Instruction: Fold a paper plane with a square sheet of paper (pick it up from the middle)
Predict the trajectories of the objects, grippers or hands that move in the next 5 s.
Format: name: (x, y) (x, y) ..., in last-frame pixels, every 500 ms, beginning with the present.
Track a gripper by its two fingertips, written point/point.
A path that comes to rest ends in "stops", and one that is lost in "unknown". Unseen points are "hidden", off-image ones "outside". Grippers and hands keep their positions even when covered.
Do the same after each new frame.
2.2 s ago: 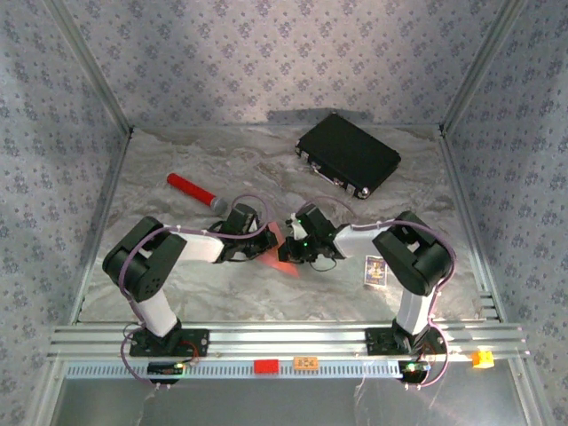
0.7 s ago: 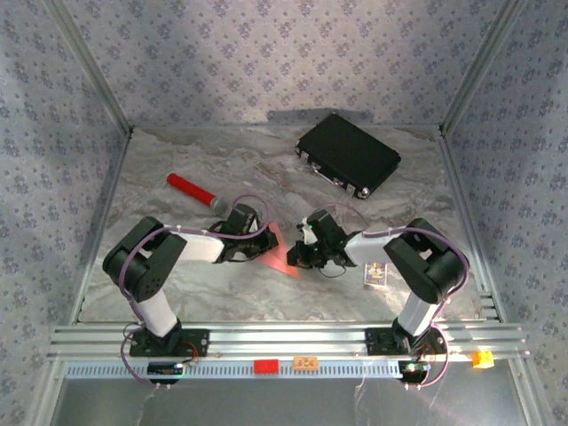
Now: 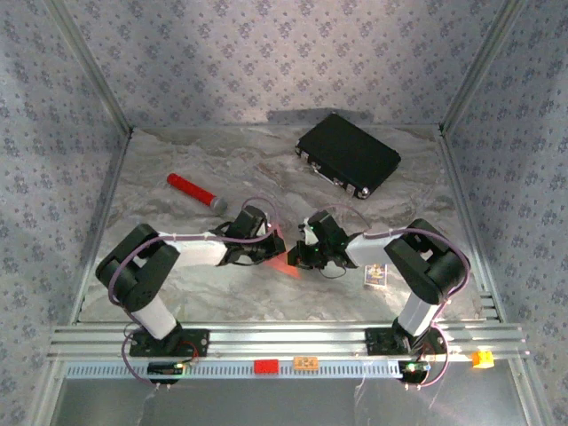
robot's left gripper: (284, 249)/(284, 249) (283, 253)/(283, 253) (277, 249)/(277, 249) (268, 241)/(268, 241) (262, 237)/(262, 237) (253, 227)/(253, 227) (252, 224)/(252, 223) (271, 230)/(271, 230) (270, 237)/(270, 237) stops

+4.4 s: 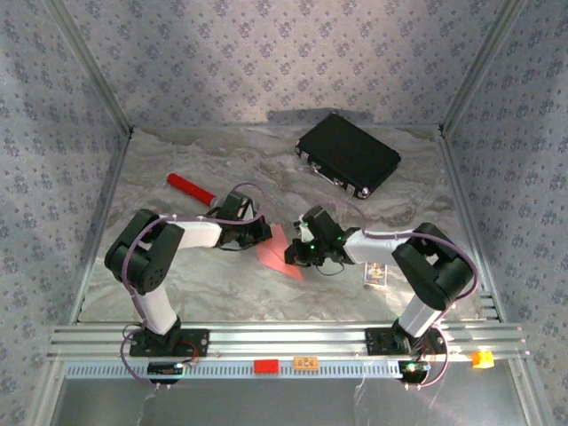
pink folded paper: (275, 251) (276, 252) (277, 252) (278, 252) (278, 252) (278, 252) (278, 252) (278, 252) (287, 244) (301, 232) (319, 221)
robot's left gripper: (271, 237)/(271, 237) (271, 237)/(271, 237) (271, 237)/(271, 237) (272, 237)/(272, 237) (272, 237)/(272, 237) (272, 237)/(272, 237) (272, 237)/(272, 237) (272, 237)/(272, 237) (267, 227)/(272, 224) (255, 226)/(262, 223) (251, 231)/(258, 228)
robot's right gripper: (285, 261)/(286, 261) (283, 263)/(283, 263) (298, 279)/(299, 279) (306, 276)/(310, 277) (302, 275)/(309, 278) (299, 275)/(305, 278) (296, 269)/(302, 272) (296, 266)/(298, 267) (300, 264)/(300, 265) (312, 257)/(313, 257) (326, 246)/(326, 246)

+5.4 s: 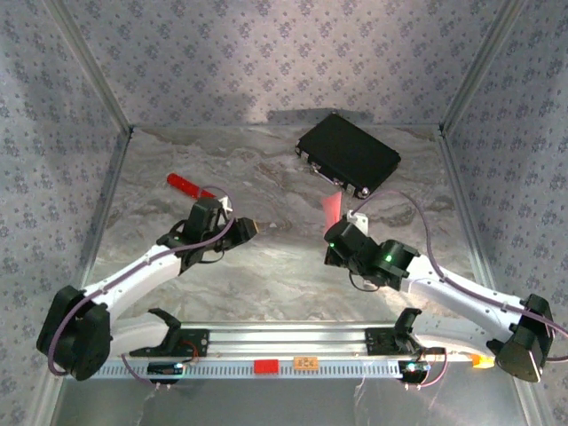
pink folded paper: (333, 213) (328, 208) (324, 202) (313, 218) (301, 234) (294, 244) (295, 244) (298, 247) stops
robot's left gripper: (248, 233)/(255, 229) (227, 232)/(238, 227) (206, 241)/(223, 232) (204, 242)/(220, 233) (201, 246)/(218, 236) (222, 246)/(231, 240) (231, 242)/(239, 237) (248, 240)/(253, 237) (282, 235)/(283, 235) (291, 242)/(291, 242) (287, 246)/(288, 245)
robot's right gripper: (335, 247)/(336, 247) (337, 240)/(338, 240) (336, 239)/(336, 239) (320, 254)/(320, 254) (287, 271)/(297, 263) (301, 258)/(303, 258) (290, 260)/(291, 260) (291, 259)/(292, 260) (317, 242)/(319, 244) (316, 249)/(321, 252) (312, 251)/(319, 256)

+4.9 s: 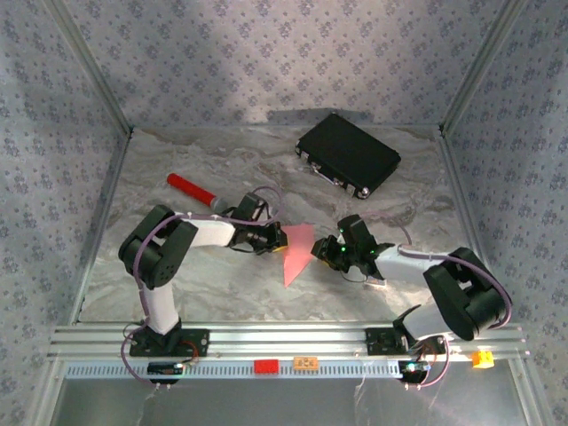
robot's left gripper: (287, 246)/(287, 245) (288, 245)/(288, 245) (288, 245)/(288, 245) (288, 245)/(288, 245) (288, 245)/(288, 245) (288, 245)/(288, 245) (288, 245)/(288, 245) (288, 245)/(288, 245) (288, 245)/(289, 245) (292, 245)/(294, 244) (296, 256)/(297, 255)
robot's right gripper: (313, 251)/(319, 257) (311, 250)/(318, 255) (310, 248)/(317, 254) (310, 241)/(317, 246) (303, 244)/(310, 248) (298, 242)/(305, 248) (297, 248)/(304, 255) (302, 240)/(307, 245) (305, 243)/(306, 244) (311, 246)/(311, 247) (312, 247)/(313, 247)

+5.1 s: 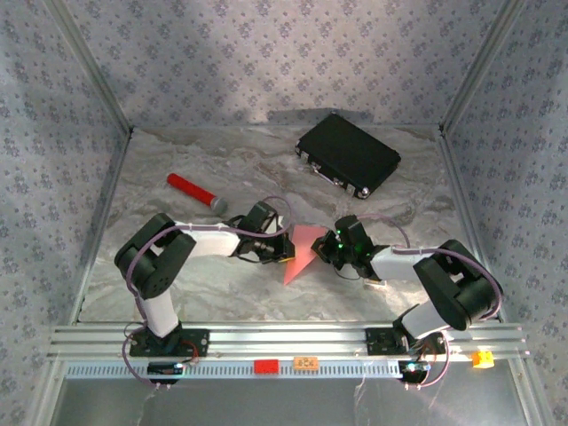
robot's left gripper: (294, 257)/(295, 256) (291, 258)/(291, 258) (291, 258)/(291, 258) (291, 258)/(291, 258) (287, 245)/(290, 244) (292, 264)/(305, 268) (291, 267)/(305, 278) (291, 269)/(298, 275) (291, 269)/(295, 272) stops

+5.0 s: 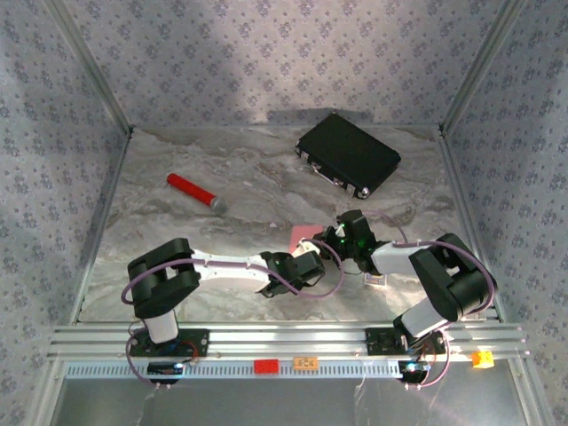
robot's right gripper: (309, 244)/(310, 245) (319, 238)/(325, 245) (325, 240)/(332, 247) (327, 240)/(333, 247) (323, 242)/(326, 244) (308, 250)/(310, 251) (302, 246)/(303, 247) stops

